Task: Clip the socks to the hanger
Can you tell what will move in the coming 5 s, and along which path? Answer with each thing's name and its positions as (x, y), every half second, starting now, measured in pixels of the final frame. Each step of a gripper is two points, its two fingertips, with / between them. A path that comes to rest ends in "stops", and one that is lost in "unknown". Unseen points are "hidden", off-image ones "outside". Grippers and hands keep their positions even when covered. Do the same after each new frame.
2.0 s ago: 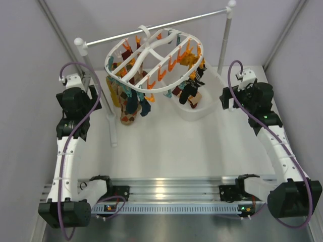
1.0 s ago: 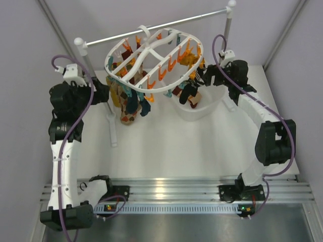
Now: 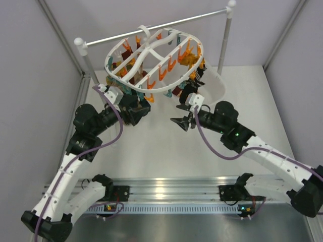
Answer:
white round clip hanger: (154, 60) (154, 60) (154, 60) (154, 59) (154, 56) (156, 54) (153, 52) stops
robot's left gripper: (138, 97)/(148, 107) (131, 99)/(143, 109) (132, 97)/(144, 107) (136, 91)/(148, 100) (139, 89)/(144, 91) (140, 90)/(140, 90) (140, 90)/(140, 90) (139, 90)/(139, 90) (123, 92)/(130, 93) (128, 90)/(134, 90) (133, 87)/(135, 87)
robot's right gripper: (171, 117)/(176, 106) (153, 107)/(160, 98) (150, 100)/(154, 94) (149, 99)/(151, 97) (149, 100)/(151, 98) (146, 105)/(150, 99) (142, 101)/(146, 95) (141, 100)/(145, 95) (142, 99)/(146, 94) (143, 99)/(147, 93) (147, 100)/(151, 95)

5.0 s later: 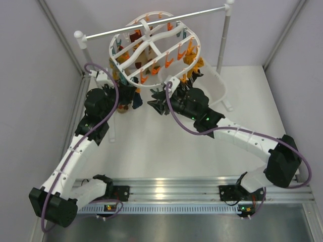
white round clip hanger: (154, 50) (155, 52) (151, 56) (147, 56) (149, 56) (149, 56) (149, 55) (149, 55) (149, 54) (150, 53) (150, 51)
robot's left gripper: (134, 87)/(135, 87) (139, 90)/(139, 90) (141, 92)/(141, 92) (143, 95)/(143, 95) (139, 100)/(145, 102) (138, 96)/(145, 97) (138, 93)/(144, 93) (136, 89)/(144, 89) stops
robot's right gripper: (148, 101)/(152, 95) (149, 112)/(151, 107) (143, 106)/(147, 98) (142, 104)/(146, 97) (143, 97)/(144, 95) stops

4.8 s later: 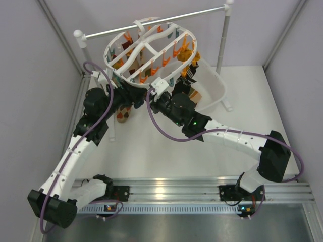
white round clip hanger: (150, 53) (150, 49) (150, 47) (148, 45) (145, 43) stops
striped sock with maroon cuff: (188, 94) (188, 94) (188, 94) (187, 95) (187, 95) (189, 98) (190, 102) (190, 102) (190, 103) (196, 99) (197, 99)
white rail stand: (157, 51) (157, 51) (157, 49) (156, 47) (155, 46) stops
robot's left gripper: (137, 91)/(145, 89) (141, 88)/(142, 88) (139, 87)/(140, 87) (140, 85)/(141, 85) (139, 82)/(140, 82) stops
robot's right gripper: (143, 95)/(144, 94) (143, 95)/(144, 94) (158, 111)/(165, 101) (193, 93)/(200, 91) (188, 91)/(194, 90) (195, 101)/(196, 101) (195, 97)/(201, 96) (189, 100)/(193, 99) (190, 100)/(190, 100) (198, 94)/(198, 94) (201, 94)/(201, 94)

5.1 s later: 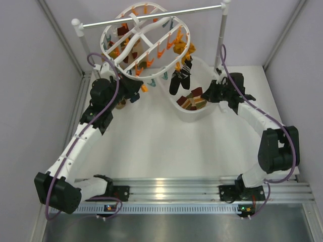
striped sock with maroon cuff: (198, 99) (189, 98) (171, 109) (161, 109) (158, 104) (156, 101) (155, 99) (138, 97) (146, 103) stops
robot's left gripper: (140, 82)/(141, 82) (142, 82)/(143, 81) (143, 81)/(144, 81) (143, 82)/(144, 81) (144, 81)/(145, 81) (144, 81)/(146, 80) (137, 80)/(146, 78) (128, 80)/(137, 78) (127, 83)/(138, 81) (117, 84)/(128, 82) (135, 80)/(143, 84)
robot's right gripper: (202, 96)/(202, 96) (197, 79)/(197, 79) (166, 100)/(166, 99) (158, 101)/(159, 101) (156, 95)/(156, 94) (154, 90)/(154, 90) (153, 88)/(154, 88) (159, 91)/(163, 86) (155, 85)/(160, 78) (149, 85)/(153, 79) (149, 86)/(151, 81)

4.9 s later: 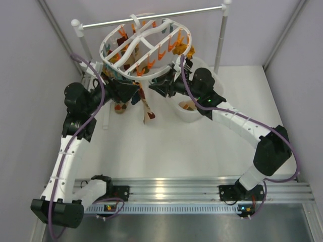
white round clip hanger: (145, 47) (146, 45) (145, 45) (145, 45) (145, 44) (146, 44) (146, 45) (145, 44) (145, 43) (144, 42) (143, 41)
striped sock with maroon cuff: (146, 104) (141, 104) (140, 105) (139, 106) (140, 105) (140, 103) (138, 103) (138, 105) stops
robot's left gripper: (131, 82)/(139, 85) (144, 78)/(150, 79) (143, 82)/(146, 82) (145, 82)/(146, 82) (145, 83)/(146, 83) (144, 84)/(145, 84) (139, 83)/(147, 81) (141, 82)/(147, 80) (142, 83)/(149, 80) (145, 82)/(145, 81) (143, 82)/(144, 81)
robot's right gripper: (149, 85)/(151, 81) (147, 86)/(150, 82) (145, 86)/(148, 83) (144, 87)/(147, 84) (146, 88)/(149, 84) (148, 88)/(148, 87) (146, 86)/(147, 85) (146, 86)/(147, 85) (146, 86)/(147, 84) (145, 88)/(148, 84) (179, 86)/(190, 80)

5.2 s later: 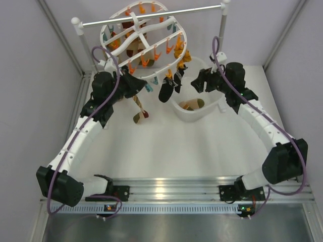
white round clip hanger: (143, 40) (143, 40) (142, 39) (142, 39) (142, 39) (142, 39) (141, 38) (140, 37) (149, 37) stops
striped sock with maroon cuff: (191, 105) (191, 105) (189, 104) (192, 94) (191, 93) (193, 99) (194, 102) (194, 102) (199, 98) (196, 99) (196, 98)
robot's right gripper: (191, 83)/(202, 79) (185, 101)/(195, 99) (188, 106)/(189, 106) (197, 81)/(198, 81) (200, 81)/(201, 81) (196, 98)/(204, 94) (180, 103)/(185, 100) (184, 104)/(185, 104) (193, 90)/(193, 90) (190, 91)/(191, 91) (190, 90)/(190, 90)

